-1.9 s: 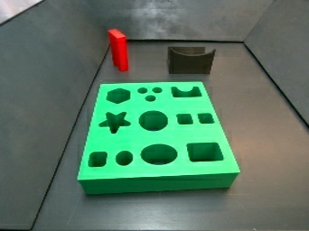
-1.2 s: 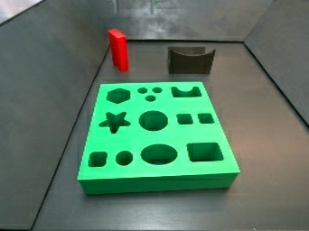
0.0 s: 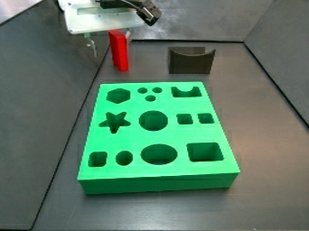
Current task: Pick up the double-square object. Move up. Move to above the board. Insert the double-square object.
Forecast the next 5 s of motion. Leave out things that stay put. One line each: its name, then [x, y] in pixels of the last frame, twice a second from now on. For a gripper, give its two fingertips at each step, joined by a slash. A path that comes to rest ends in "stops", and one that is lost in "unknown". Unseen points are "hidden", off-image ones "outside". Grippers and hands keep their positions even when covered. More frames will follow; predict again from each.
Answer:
red double-square peg: [119, 50] [115, 51] [113, 51] [112, 44] [108, 31] [98, 20] [88, 6] hidden hidden hidden hidden
gripper: [127, 51]/[99, 55] [120, 52]/[107, 54] [119, 53]/[107, 55] [119, 46]/[107, 48] [116, 34]/[103, 36] [107, 21]/[92, 21] outside outside outside outside outside

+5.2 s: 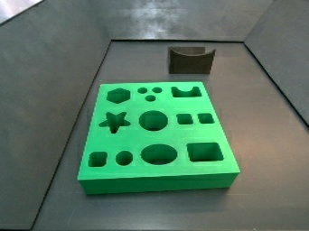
red double-square peg: hidden hidden [176, 3] [172, 19] [169, 49] [183, 66] [189, 76] [195, 86] [199, 92] [201, 93] [202, 94]
gripper: outside outside outside [189, 19]/[166, 13] [178, 59]/[165, 49] [189, 79]/[179, 67] [194, 98]/[189, 85] [201, 101]/[195, 89] [204, 108]/[198, 95] [202, 108]/[197, 95] [206, 107]/[200, 94]

